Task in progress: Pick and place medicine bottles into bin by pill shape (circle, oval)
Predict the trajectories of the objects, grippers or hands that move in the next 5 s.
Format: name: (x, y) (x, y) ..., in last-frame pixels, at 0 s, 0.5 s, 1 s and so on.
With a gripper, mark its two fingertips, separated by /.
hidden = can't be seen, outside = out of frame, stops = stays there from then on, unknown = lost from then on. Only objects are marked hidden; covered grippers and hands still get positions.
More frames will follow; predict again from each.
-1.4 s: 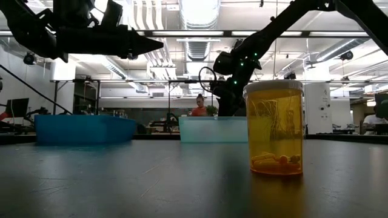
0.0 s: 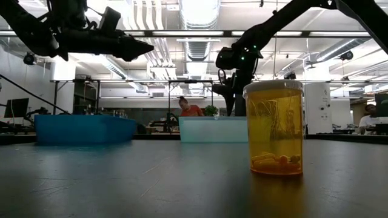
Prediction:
small white medicine bottle: hidden hidden hidden hidden (238, 79) (233, 18) hidden hidden hidden hidden hidden
right gripper: (229, 117)/(241, 124) (230, 122)/(241, 126) (231, 127)/(241, 129) (232, 131)/(241, 131) (233, 87)/(243, 87) (233, 21)/(237, 15) outside outside outside outside outside

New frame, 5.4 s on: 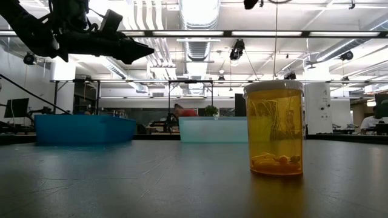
small white medicine bottle: hidden hidden (215, 23) (215, 21) (224, 31) (225, 38) (201, 22) hidden hidden hidden hidden
right gripper: outside outside (212, 19)/(220, 24) (211, 17)/(220, 23) (220, 27)/(229, 31) (221, 34)/(230, 39) (198, 15)/(205, 26) outside outside outside outside

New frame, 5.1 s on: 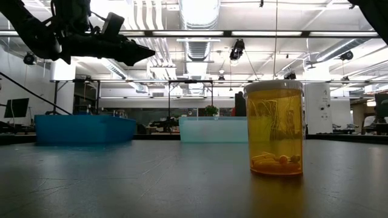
left gripper: (155, 53)/(153, 51) (162, 46)/(160, 45) (170, 38)/(166, 38) (184, 56)/(175, 56) (184, 53)/(177, 54) (182, 49)/(178, 50) outside outside outside outside outside

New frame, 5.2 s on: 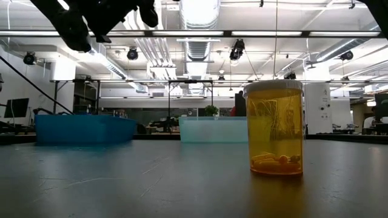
left gripper: outside outside outside (167, 6)/(147, 0) (153, 9)/(139, 7) (137, 12)/(128, 15) (122, 13)/(119, 20) (118, 8)/(115, 15) (114, 2)/(110, 10) (116, 4)/(112, 12) (119, 7)/(117, 15)
right gripper: outside outside outside outside outside outside (124, 75)/(129, 76) (111, 90)/(118, 92) (98, 105)/(106, 107) (145, 76)/(152, 80) (181, 67)/(189, 70)

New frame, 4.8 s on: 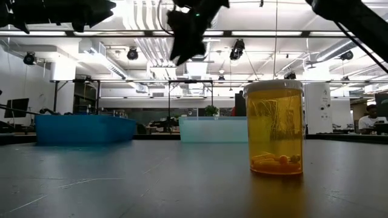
amber pill bottle with white cap: (275, 127) (275, 127) (275, 127) (275, 127) (275, 127) (275, 127) (275, 127) (275, 127) (275, 127) (275, 127) (259, 111)
left gripper: (116, 5)/(113, 13) (123, 12)/(121, 20) (131, 20)/(128, 27) (135, 18)/(134, 28) outside outside (236, 5)/(223, 3) (266, 40)/(245, 31) (282, 77)/(255, 70) (307, 98)/(269, 98) (280, 91)/(253, 89)
right gripper: (170, 60)/(176, 65) (192, 77)/(200, 79) (215, 88)/(220, 88) (237, 71)/(240, 70) (245, 47)/(251, 41) (250, 23)/(257, 16) (250, 5)/(255, 2) (247, 14)/(252, 8) (252, 24)/(257, 14) (258, 29)/(263, 16) (257, 28)/(264, 14)

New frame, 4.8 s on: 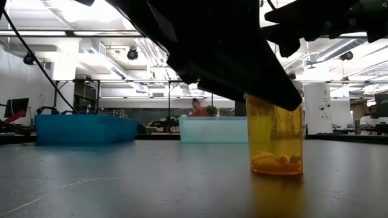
amber pill bottle with white cap: (275, 127) (228, 78) (181, 28) (149, 44) (133, 65) (110, 97) (97, 111) (92, 117) hidden hidden hidden
left gripper: (298, 105)/(266, 105) (243, 63)/(226, 58) (187, 21)/(187, 10) (154, 33)/(148, 31) (141, 61)/(130, 57) (118, 93)/(102, 90) (106, 109)/(88, 109) (102, 117)/(83, 117) (102, 119)/(78, 119) (114, 103)/(94, 105) (130, 82)/(116, 87)
right gripper: (258, 31)/(264, 16) (255, 22)/(262, 10) (252, 13)/(260, 4) (246, 23)/(252, 15) (244, 30)/(247, 24) stops

